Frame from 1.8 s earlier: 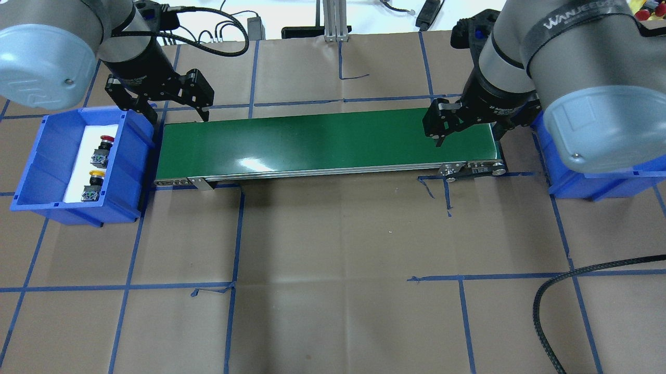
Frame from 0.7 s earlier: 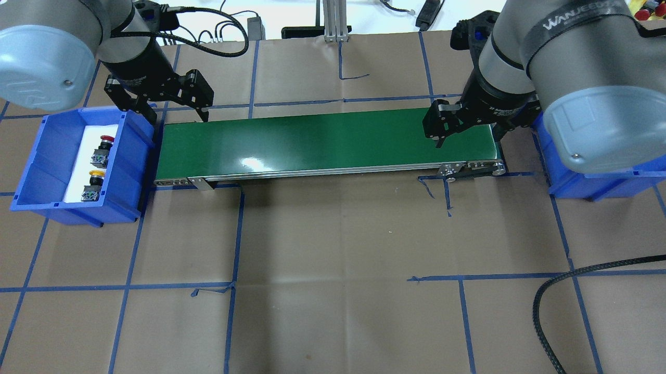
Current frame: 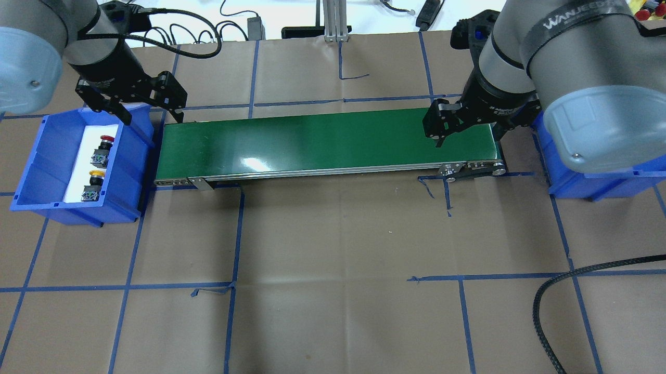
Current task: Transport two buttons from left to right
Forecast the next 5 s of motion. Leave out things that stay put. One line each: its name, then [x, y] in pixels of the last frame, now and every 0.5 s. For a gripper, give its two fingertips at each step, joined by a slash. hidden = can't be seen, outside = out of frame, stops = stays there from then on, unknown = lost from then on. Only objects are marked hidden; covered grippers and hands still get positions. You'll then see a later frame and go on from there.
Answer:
yellow push button: [93, 186] [93, 186] [93, 186] [93, 186] [93, 186] [92, 185] [91, 184] [90, 183] [74, 170] [49, 148] [65, 137]
robot's left gripper: [131, 121]/[179, 119] [47, 133]/[92, 131] [13, 152]/[56, 148] [31, 159]/[70, 156] [57, 174]/[94, 172] [76, 188]/[111, 186] [82, 193]/[115, 191] [90, 190]/[108, 189] [71, 169]/[88, 168] [44, 150]/[62, 150] [54, 140]/[73, 138]

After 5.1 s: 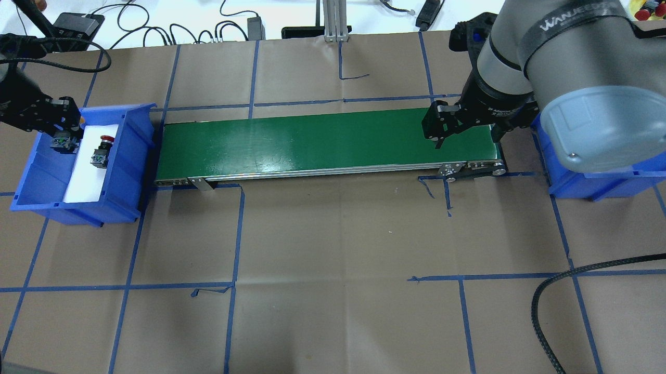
yellow push button: [68, 136] [137, 126] [178, 132] [218, 137] [219, 137] [228, 137] [236, 137] [244, 137] [252, 136] [261, 135] [270, 135]
robot's left gripper: [62, 138]/[80, 135] [135, 129]/[154, 125] [192, 136]/[209, 132] [212, 141]/[228, 139] [209, 140]/[229, 136] [186, 121]/[224, 115] [159, 108]/[201, 101] [100, 114]/[141, 108] [64, 130]/[103, 126] [61, 134]/[98, 133] [68, 144]/[103, 143]
robot's right gripper: [437, 143]/[490, 138] [437, 143]/[490, 138] [437, 144]/[490, 140] [438, 145]/[490, 140] [438, 146]/[490, 141] [438, 146]/[490, 141] [438, 146]/[491, 141] [437, 146]/[490, 142] [435, 146]/[487, 141] [429, 131]/[479, 127] [425, 112]/[473, 108]

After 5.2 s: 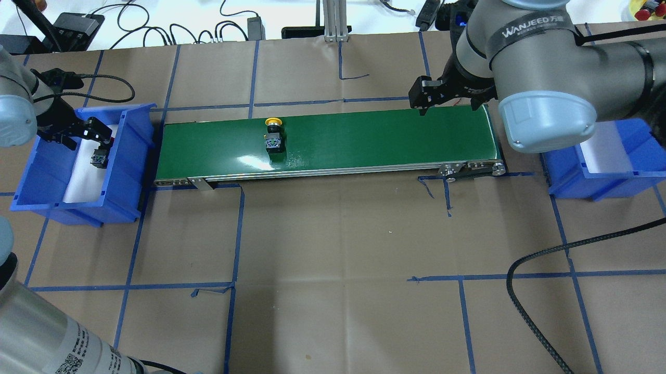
yellow push button: [274, 135] [281, 134] [291, 134] [299, 133] [307, 133] [316, 132] [325, 132] [334, 131] [343, 131] [351, 130] [360, 129]
red push button: [102, 152] [102, 152] [102, 152] [100, 151] [88, 143] [65, 132] [67, 125] [105, 126] [142, 127] [179, 129] [190, 134]
robot's left gripper: [76, 147]/[110, 146] [88, 152]/[121, 152] [92, 150]/[116, 149] [96, 147]/[108, 147] [84, 138]/[97, 138] [60, 127]/[74, 127] [63, 119]/[78, 119] [102, 110]/[117, 110] [151, 113]/[166, 112] [174, 125]/[188, 125] [188, 131]/[201, 130]
robot's right gripper: [423, 110]/[471, 106] [420, 112]/[466, 108] [417, 115]/[461, 111] [417, 116]/[461, 112] [418, 117]/[461, 113] [417, 115]/[460, 111] [416, 113]/[460, 110] [415, 115]/[459, 112] stops

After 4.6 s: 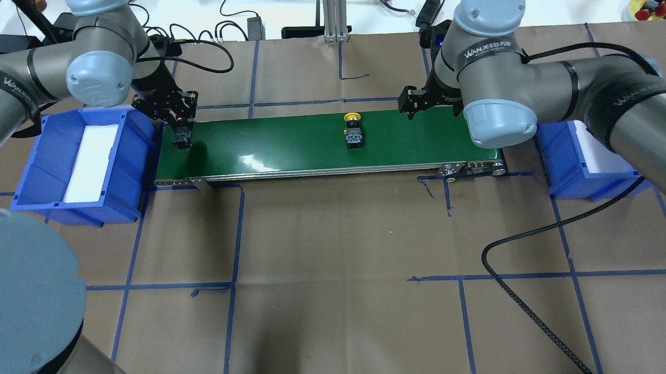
yellow push button: [354, 130] [362, 129] [371, 129] [380, 128] [389, 128] [397, 127] [407, 127] [416, 126] [425, 126] [434, 119] [482, 101]
red push button: [182, 131] [192, 134] [202, 138] [211, 138] [220, 137] [229, 137] [238, 136] [246, 136] [254, 135] [263, 134] [271, 134]
robot's left gripper: [178, 127]/[191, 126] [189, 131]/[202, 130] [179, 127]/[206, 126] [159, 111]/[198, 109] [137, 102]/[181, 100] [147, 112]/[195, 111] [149, 125]/[199, 123] stops
robot's right gripper: [411, 115]/[453, 112] [412, 114]/[454, 112] [412, 115]/[453, 112] [411, 116]/[453, 113] [411, 118]/[452, 116] [410, 122]/[450, 119] [408, 126]/[448, 123] [406, 131]/[443, 128] [404, 130]/[441, 128] [418, 132]/[436, 131] [464, 107]/[483, 107]

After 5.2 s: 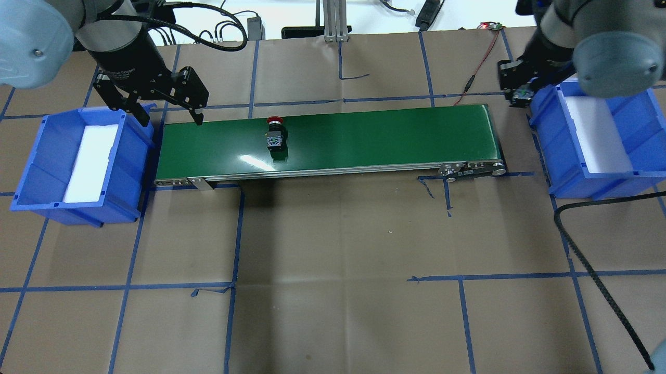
yellow push button: [521, 90] [567, 108] [612, 126] [606, 140] [595, 154] stops
red push button: [275, 134] [284, 134] [293, 133] [302, 133] [311, 132] [320, 131] [329, 130] [338, 130] [346, 129] [354, 128] [362, 128]
robot's right gripper: [512, 94]/[532, 92] [623, 95]/[644, 90] [611, 135]/[629, 130] [590, 160]/[606, 156] [584, 165]/[601, 162] [585, 152]/[622, 145] [610, 129]/[653, 120] [610, 120]/[654, 110] [568, 90]/[618, 85] [468, 88]/[516, 88] [435, 92]/[483, 94]

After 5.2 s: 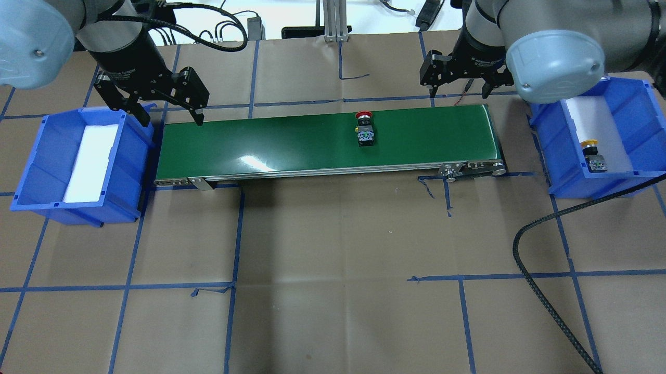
red push button: [365, 128] [373, 128] [382, 127] [389, 127] [398, 126] [407, 126] [415, 125] [423, 124] [437, 118] [470, 96] [557, 62]
robot's right gripper: [434, 93]/[481, 94] [430, 94]/[476, 96] [425, 95]/[469, 97] [420, 100]/[463, 102] [413, 106]/[454, 109] [411, 109]/[450, 111] [409, 116]/[447, 118] [408, 123]/[444, 125] [419, 128]/[437, 128] [457, 99]/[475, 99] [564, 66]/[584, 65]

